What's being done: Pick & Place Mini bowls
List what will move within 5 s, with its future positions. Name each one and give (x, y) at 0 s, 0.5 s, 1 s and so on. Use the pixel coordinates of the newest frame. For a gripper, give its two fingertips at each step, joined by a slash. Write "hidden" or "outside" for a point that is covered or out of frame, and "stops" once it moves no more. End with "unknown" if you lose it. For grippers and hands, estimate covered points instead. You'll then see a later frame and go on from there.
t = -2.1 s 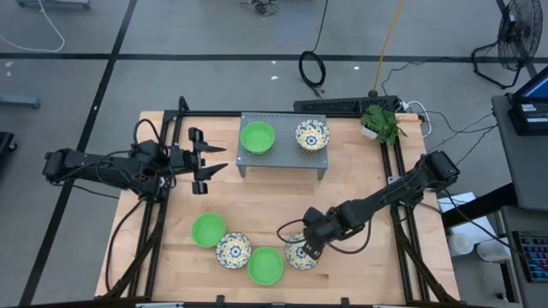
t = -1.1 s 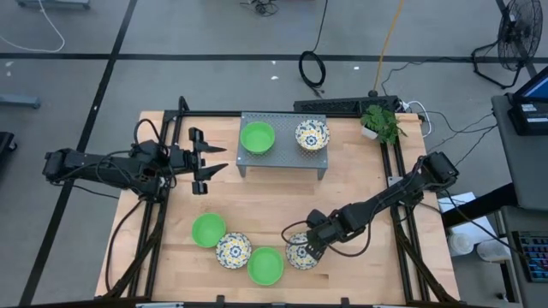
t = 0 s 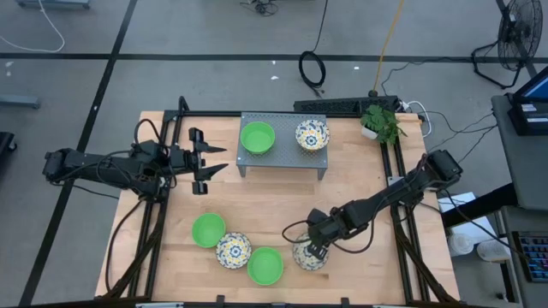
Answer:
blue and yellow patterned bowl: (310, 252) (307, 239) (306, 218) (305, 198) (300, 153) (295, 93) (300, 81) (312, 100) (314, 110) (317, 116) (318, 118)
robot's right gripper: (317, 239)/(317, 238) (314, 225)/(314, 225) (316, 213)/(316, 212) (313, 191)/(313, 191) (309, 142)/(309, 142) (307, 79)/(307, 79) (317, 73)/(317, 73) (324, 94)/(324, 94) (326, 103)/(326, 103) (329, 111)/(329, 111) (329, 111)/(329, 111)

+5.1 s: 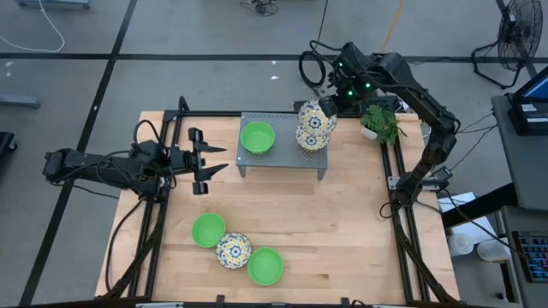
robot's right gripper: (329, 112)/(329, 112) (327, 113)/(327, 113) (327, 113)/(327, 113) (326, 119)/(326, 119) (326, 119)/(326, 119) (326, 119)/(326, 119) (327, 117)/(327, 117) (327, 115)/(327, 115) (328, 113)/(328, 113) (341, 102)/(341, 102) (334, 115)/(334, 115)

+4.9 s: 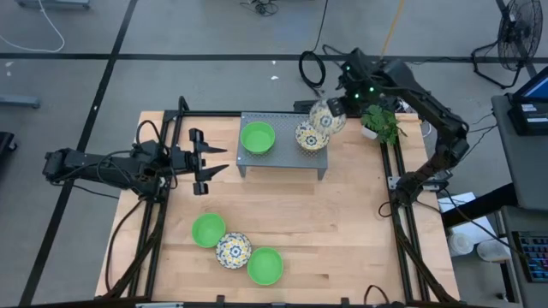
blue and yellow patterned bowl: (327, 117) (319, 121) (317, 126) (314, 131) stops
robot's right gripper: (339, 111)/(339, 111) (329, 115)/(329, 115) (329, 121)/(329, 121) (324, 124)/(324, 124) (325, 124)/(325, 124) (324, 126)/(324, 126) (323, 127)/(323, 127) (321, 125)/(324, 124) (317, 120)/(322, 117) (302, 169)/(303, 162) (283, 246)/(281, 238)

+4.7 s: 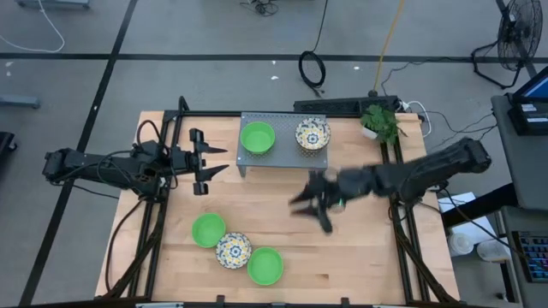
green bowl: (265, 266) (265, 266) (265, 266) (265, 266) (265, 266) (265, 266) (265, 266) (270, 251) (271, 237) (268, 238) (264, 196)
robot's left gripper: (227, 150)/(228, 164) (227, 151)/(228, 164) (229, 151)/(230, 165) (235, 182)/(231, 195) (260, 235)/(254, 247) (272, 245)/(270, 257) (270, 241)/(269, 252) (266, 225)/(267, 236) (268, 213)/(270, 223) (267, 220)/(267, 221) (262, 175)/(262, 175)
robot's right gripper: (289, 211)/(288, 203) (282, 248)/(281, 240) (281, 251)/(281, 244) (285, 252)/(285, 246) (313, 232)/(313, 225) (331, 207)/(331, 200) stops

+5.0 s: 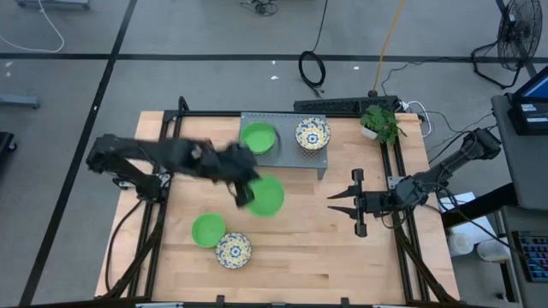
green bowl: (264, 196) (262, 164) (260, 132) (257, 133) (257, 136) stops
robot's left gripper: (262, 175)/(262, 175) (239, 101)/(239, 101) (247, 114)/(248, 114) (244, 121)/(245, 121) (243, 122)/(247, 124) (240, 125)/(247, 131) (243, 121)/(248, 126) (253, 133)/(253, 133) (256, 134)/(256, 135) (243, 156)/(243, 156) (221, 225)/(223, 229)

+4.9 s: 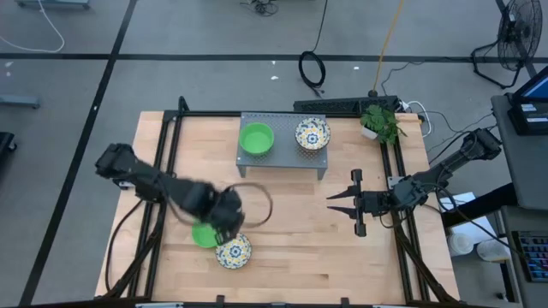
blue and yellow patterned bowl: (233, 251) (233, 251) (232, 252) (230, 254) (232, 254) (233, 254) (235, 254) (239, 253) (239, 254) (240, 255) (245, 253)
robot's left gripper: (224, 215)/(225, 217) (211, 248)/(220, 255) (214, 251)/(224, 256) (219, 252)/(228, 256) (220, 259)/(228, 265) (210, 253)/(219, 258) (219, 251)/(227, 256) (227, 239)/(235, 245) (231, 238)/(237, 244) stops

